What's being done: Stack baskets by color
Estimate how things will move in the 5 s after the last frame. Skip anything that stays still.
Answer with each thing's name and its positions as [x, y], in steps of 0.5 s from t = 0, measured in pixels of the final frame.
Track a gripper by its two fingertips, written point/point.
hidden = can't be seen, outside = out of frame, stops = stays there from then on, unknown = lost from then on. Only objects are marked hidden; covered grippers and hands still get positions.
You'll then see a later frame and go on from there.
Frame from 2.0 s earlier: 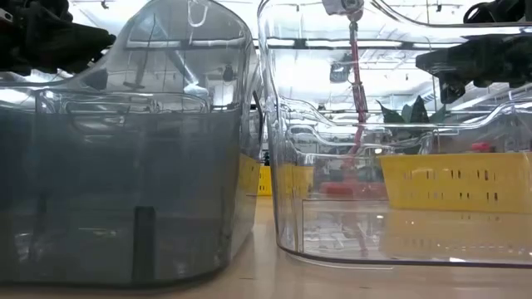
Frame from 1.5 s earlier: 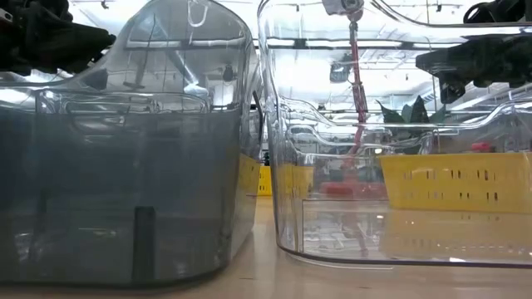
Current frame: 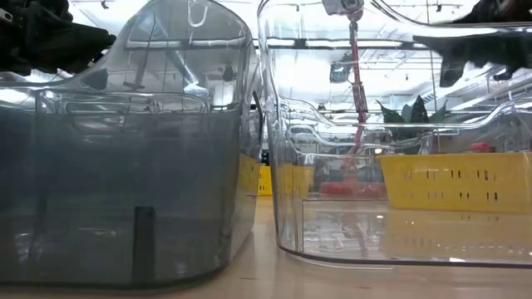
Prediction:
robot's left gripper: [109, 42]/[105, 39] [109, 42]/[106, 39] [109, 33]/[106, 30] [109, 26]/[106, 24] [109, 26]/[106, 23] [109, 26]/[105, 22] [109, 25]/[106, 23] [109, 25]/[106, 23] [109, 25]/[106, 23] [109, 25]/[106, 22] [110, 31]/[107, 28]
robot's right gripper: [414, 30]/[412, 32] [417, 13]/[416, 15] [401, 17]/[400, 20] [372, 30]/[370, 34] [355, 18]/[351, 33] outside/[343, 17] [402, 4]/[387, 34] outside outside/[485, 5] outside/[500, 94] outside

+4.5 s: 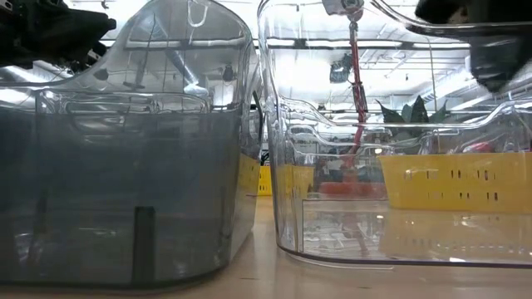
clear plastic bin: [411, 140] [411, 140] [410, 135] [409, 88] [402, 38] [383, 14] [360, 35] [349, 76] [347, 116] [354, 137] [354, 137]
robot's right gripper: outside/[500, 94] outside outside outside outside outside [385, 14]/[385, 14] [372, 83]/[372, 83] [360, 115]/[359, 115] [362, 121]/[356, 122] [355, 120]/[351, 121]

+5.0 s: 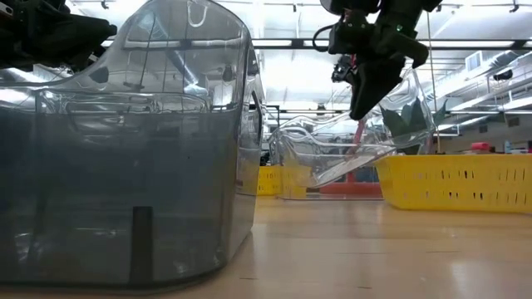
clear plastic bin: [354, 137] [352, 126] [346, 119] [349, 141] [350, 152] stops
robot's left gripper: [110, 32]/[107, 29] [110, 32]/[107, 29] [110, 32]/[106, 29] [110, 32]/[106, 29] [110, 32]/[107, 30] [110, 32]/[107, 30] [110, 32]/[107, 29] [110, 31]/[106, 28] [109, 30]/[106, 26] [108, 19]/[106, 16] outside
robot's right gripper: [355, 120]/[351, 121] [341, 111]/[341, 111] [327, 107]/[327, 107] [330, 119]/[331, 122] [304, 72]/[309, 79] outside/[265, 6] outside/[246, 7] outside/[238, 16] outside/[247, 11] [320, 59]/[321, 76] [387, 93]/[380, 100]

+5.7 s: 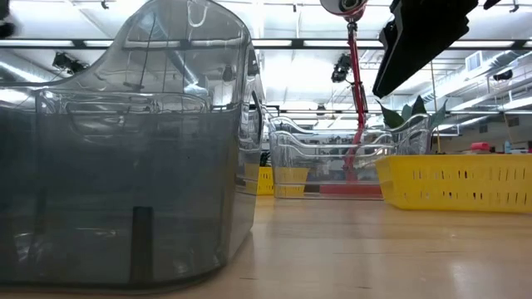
smoky gray plastic bin: [125, 159] [125, 159] [125, 159] [125, 159] [125, 159] [125, 159] [125, 159] [125, 159] [125, 159] [121, 159] [104, 156]
smoky gray plastic bin: hidden hidden hidden hidden hidden hidden hidden [18, 29] [65, 25] [81, 40] [89, 70]
robot's right gripper: [384, 94]/[377, 97] [383, 90]/[376, 94] [375, 83]/[368, 89] [375, 83]/[368, 88] [374, 83]/[367, 88] [364, 66]/[356, 75] [393, 71]/[374, 80] [393, 64]/[366, 81] [409, 59]/[373, 77] [409, 105]/[377, 111] [421, 59]/[387, 72]

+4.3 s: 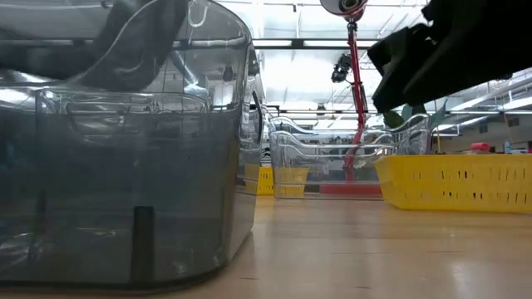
smoky gray plastic bin: [125, 159] [115, 159] [93, 153] [93, 153] [93, 153] [93, 153] [97, 153] [97, 154] [93, 153] [87, 153] [78, 153]
smoky gray plastic bin: [79, 30] [83, 55] [95, 86] [96, 91] [96, 91] [96, 91] [101, 87] [103, 69] [91, 43] [82, 43] [75, 75]
robot's left gripper: outside outside outside outside [103, 2]/outside [121, 61]/[99, 51] [149, 60]/[141, 54] [137, 38]/[136, 38] outside [93, 12]/[93, 12] [67, 40]/[66, 40]
robot's right gripper: [410, 101]/[378, 108] [410, 70]/[378, 81] [449, 61]/[407, 74] [455, 60]/[411, 73] [451, 54]/[408, 69] [449, 55]/[407, 71] [445, 56]/[405, 73] [446, 59]/[406, 75] stops

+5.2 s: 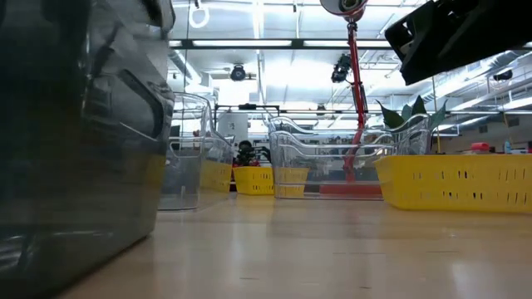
smoky gray plastic bin: [73, 96] [73, 108] stops
robot's left gripper: [77, 48]/[62, 33] [99, 50]/[68, 22] [147, 26]/[143, 22] [195, 67]/[194, 67] [212, 90]/[215, 89] [209, 134]/[218, 133] [208, 151]/[218, 151] [210, 152]/[221, 152] [210, 121]/[216, 120] [183, 109]/[187, 109] [151, 140]/[157, 140]
robot's right gripper: [447, 66]/[407, 80] [451, 79]/[411, 91] [421, 97]/[391, 103] [356, 94]/[342, 96] [368, 20]/[358, 28] [364, 24]/[358, 31] [363, 21]/[357, 28] [365, 21]/[357, 29] [366, 22]/[358, 30] [358, 21]/[352, 28] [357, 18]/[351, 26]

